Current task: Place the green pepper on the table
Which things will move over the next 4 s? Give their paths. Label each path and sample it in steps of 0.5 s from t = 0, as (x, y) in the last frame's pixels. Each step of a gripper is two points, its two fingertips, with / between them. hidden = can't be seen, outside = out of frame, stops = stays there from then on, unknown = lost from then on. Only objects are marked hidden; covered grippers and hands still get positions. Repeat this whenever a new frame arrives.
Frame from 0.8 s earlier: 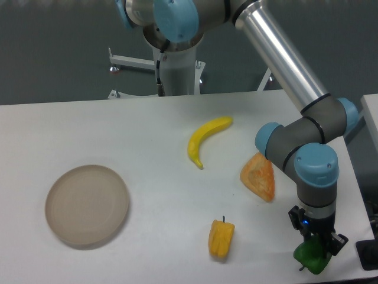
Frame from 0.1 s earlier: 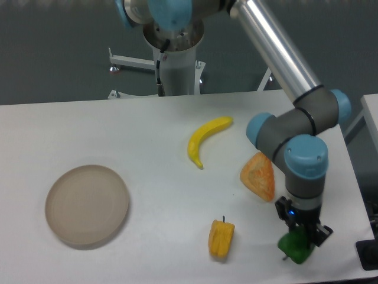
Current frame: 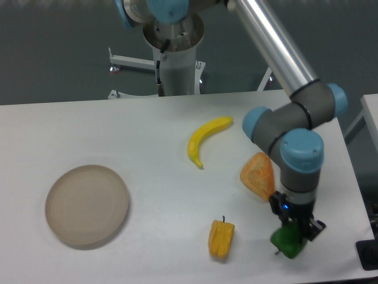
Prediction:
green bell pepper: (288, 240) (242, 199) (195, 181) (169, 173) (161, 173) (160, 173) (162, 174) stops
gripper: (299, 236)/(290, 229) (252, 194)/(244, 188) (203, 175)/(194, 170) (174, 168)/(165, 164) (169, 170)/(161, 165) (168, 171)/(161, 165) (175, 174)/(156, 161) (201, 180)/(174, 165) (260, 199)/(231, 182)

